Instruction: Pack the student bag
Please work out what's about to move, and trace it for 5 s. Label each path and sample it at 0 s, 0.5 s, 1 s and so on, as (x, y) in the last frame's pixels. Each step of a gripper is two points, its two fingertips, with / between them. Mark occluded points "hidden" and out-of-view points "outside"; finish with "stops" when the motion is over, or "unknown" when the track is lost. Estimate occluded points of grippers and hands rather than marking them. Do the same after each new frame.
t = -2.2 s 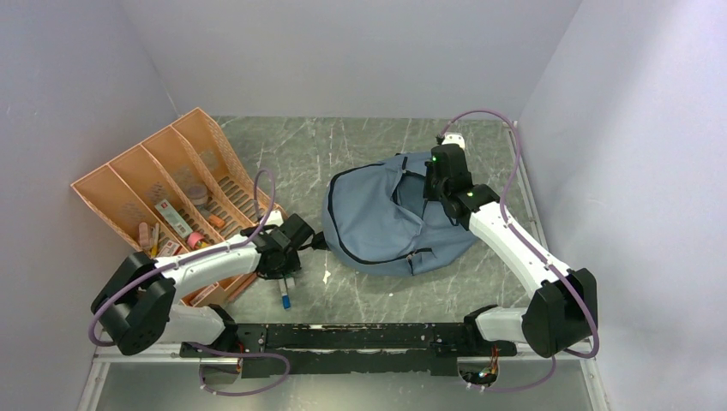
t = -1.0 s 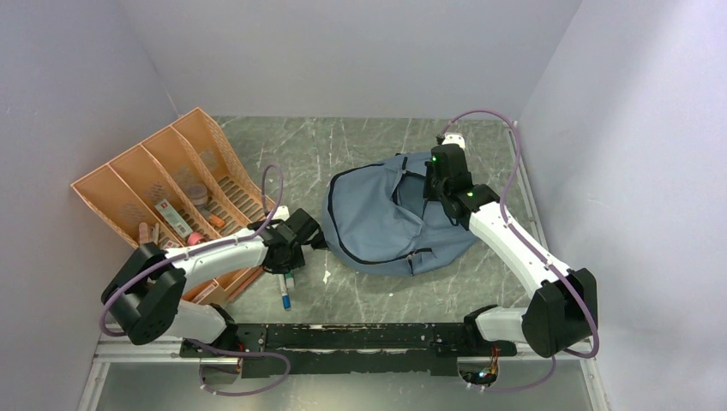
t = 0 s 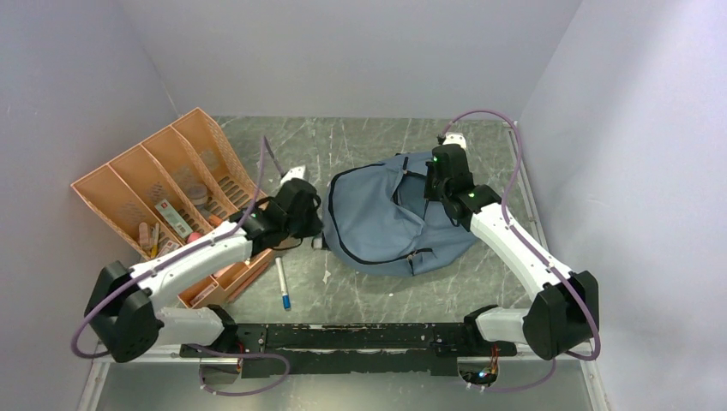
green and white glue stick: (317, 238) (347, 225) (378, 211) (408, 198) (417, 192) hidden (421, 204) stops
robot's left gripper: (318, 225)/(320, 225) (385, 193)/(387, 193) (408, 186)/(409, 185) (412, 188)/(413, 187) (418, 184)/(421, 182) (416, 187)/(423, 183) (403, 184)/(410, 182) (337, 210)/(348, 209) (291, 254)/(303, 251) (277, 280)/(291, 277) (277, 283)/(289, 280)

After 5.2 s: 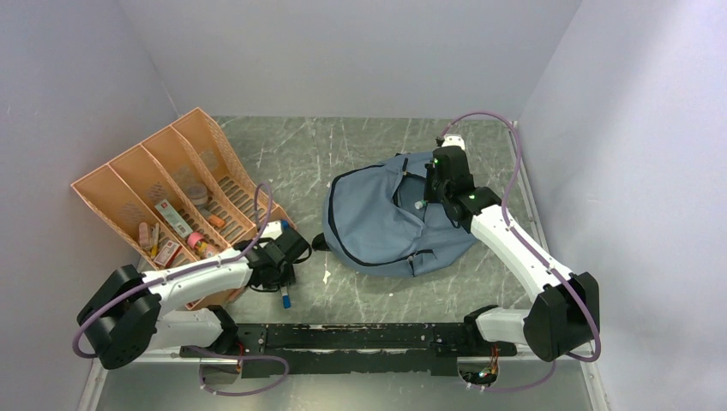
white marker with blue cap: (283, 283) (284, 282) (307, 256) (336, 230) (373, 212) (396, 205) (402, 202) (408, 198) hidden hidden hidden
robot's left gripper: (277, 282)/(288, 279) (283, 277)/(284, 276) (303, 251)/(304, 251) (340, 220)/(341, 219) (374, 207)/(375, 207) (403, 206)/(403, 206) (414, 204)/(414, 205) (414, 194)/(415, 194) (417, 187)/(418, 187) stops
robot's right gripper: (429, 187)/(430, 187) (429, 187)/(430, 187) (429, 187)/(430, 187) (427, 186)/(428, 186) (427, 186)/(427, 186) (426, 186)/(427, 186) (426, 186)/(427, 186) (421, 189)/(422, 189) stops

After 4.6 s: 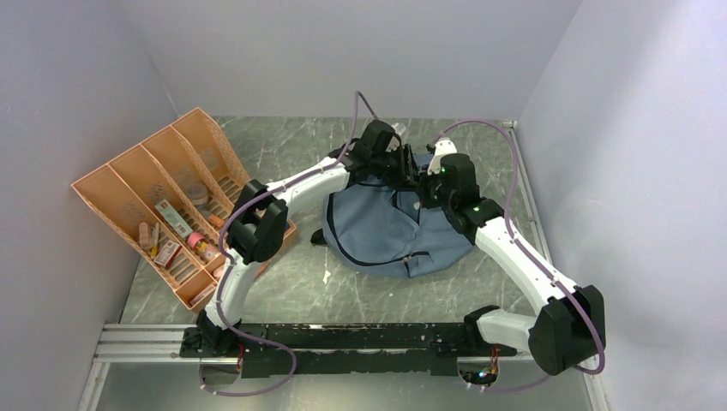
robot's left gripper: (417, 187)/(426, 185) (409, 191)/(416, 190) (383, 192)/(389, 193) (324, 216)/(332, 217) (278, 256)/(288, 255) (263, 268)/(278, 265) (274, 248)/(290, 248) (279, 241)/(296, 243) (271, 211)/(293, 210) (248, 172)/(271, 167) (236, 162)/(260, 157)
robot's right gripper: (416, 189)/(417, 189) (420, 190)/(420, 190) (422, 190)/(422, 190) (422, 190)/(423, 190) (421, 191)/(422, 191) (421, 192)/(422, 192) (421, 192)/(421, 192) (419, 194)/(420, 194) (414, 185)/(425, 184) (334, 213)/(340, 205) (287, 286)/(284, 276)

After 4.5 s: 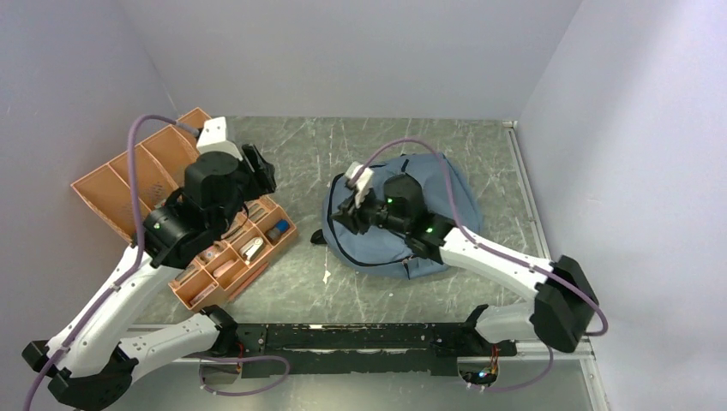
orange pen: (250, 283) (250, 283) (250, 283) (250, 283) (250, 283) (250, 283) (252, 285) (264, 286) (297, 261) (328, 206) (349, 170)
robot's left gripper: (247, 170)/(270, 165) (236, 162)/(260, 157) (243, 168)/(266, 164) (245, 169)/(268, 166) (249, 171)/(272, 168) (249, 171)/(272, 168) (250, 172)/(273, 170) (252, 172)/(275, 169) (265, 166)/(290, 166) (286, 149)/(311, 152) (320, 163)/(338, 166)
robot's right gripper: (331, 216)/(337, 207) (285, 287)/(282, 277) (263, 297)/(257, 287) (256, 296)/(250, 287) (254, 290)/(248, 280) (255, 290)/(249, 279) (259, 290)/(254, 281) (277, 285)/(276, 283) (296, 262)/(296, 259) (337, 205)/(340, 203) (356, 171)/(358, 171)

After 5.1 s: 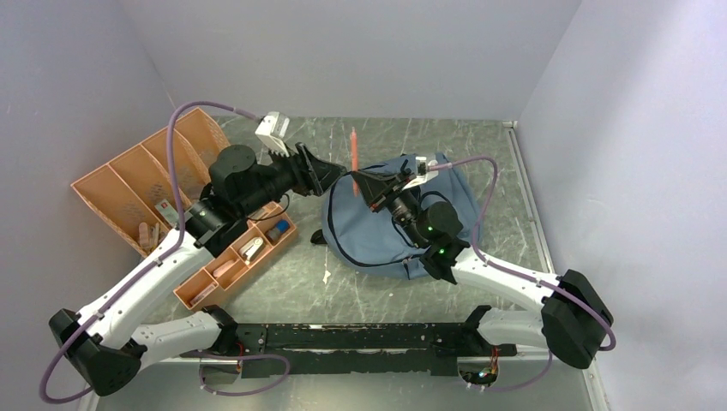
orange pen: (354, 160) (349, 160) (347, 161) (347, 162) (349, 162) (344, 177) (343, 181) (346, 187) (362, 199) (380, 209) (395, 209)
robot's left gripper: (327, 163)/(343, 166) (339, 162)/(351, 165) (348, 164)/(354, 165) (352, 164)/(353, 165) (354, 167)/(354, 167) (347, 180)/(347, 180) (346, 183)/(346, 183) (349, 187)/(349, 187) (356, 194)/(356, 194) (387, 213)/(388, 213) (400, 212)/(401, 212)
robot's right gripper: (355, 170)/(357, 169) (350, 172)/(352, 171) (348, 173)/(350, 172) (349, 172)/(351, 171) (357, 170)/(367, 166) (398, 171)/(423, 172) (409, 182)/(434, 180) (416, 188)/(430, 186) (423, 185)/(424, 185) (422, 184)/(423, 184) (417, 185)/(418, 184)

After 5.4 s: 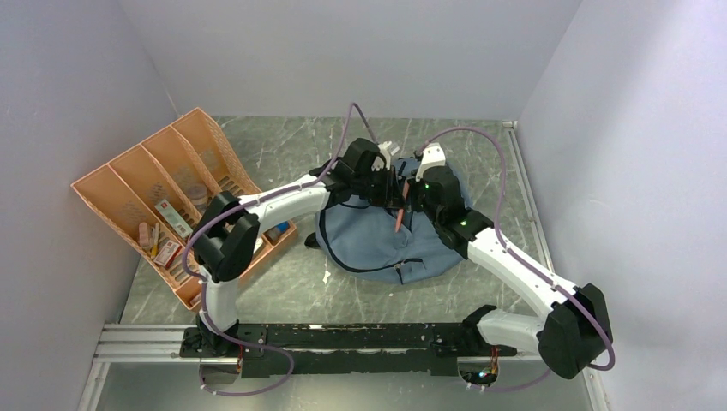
robot's left gripper: (406, 207)/(407, 207) (400, 218)/(400, 218) (411, 202)/(412, 202) (413, 200)/(413, 200) (400, 200)/(411, 201) (381, 204)/(392, 206) (368, 205)/(382, 205) (378, 205)/(383, 205) stops
robot's right gripper: (412, 187)/(413, 186) (416, 185)/(417, 185) (411, 186)/(412, 186) (405, 189)/(407, 189) (409, 188)/(411, 188) (409, 189)/(410, 189) (396, 198)/(397, 197) (388, 207)/(391, 205) (380, 205)/(388, 202) (393, 188)/(401, 186) (388, 194)/(390, 194)

